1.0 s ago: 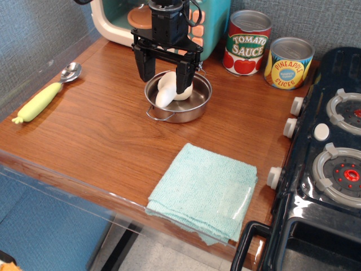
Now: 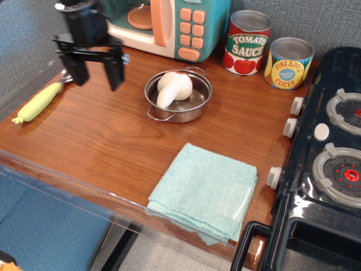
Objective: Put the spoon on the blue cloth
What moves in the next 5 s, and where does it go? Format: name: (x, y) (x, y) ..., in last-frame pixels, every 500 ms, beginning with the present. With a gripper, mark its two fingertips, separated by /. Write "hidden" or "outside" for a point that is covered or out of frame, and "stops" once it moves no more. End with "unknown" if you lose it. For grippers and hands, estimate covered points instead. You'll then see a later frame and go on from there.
spoon with yellow-green handle: (47, 94) (47, 94) (47, 94) (47, 94) (47, 94) (50, 95) (81, 75) (150, 121) (219, 168) (224, 181) (219, 178)
black robot gripper: (81, 85)/(115, 90) (25, 76)/(59, 81) (29, 81)/(63, 90) (27, 94)/(60, 104) (28, 105)/(61, 115) (33, 108)/(54, 115) (66, 88)/(86, 94) (133, 135)/(155, 143) (200, 181)/(224, 193) (199, 191)/(230, 205) (184, 180)/(227, 198)

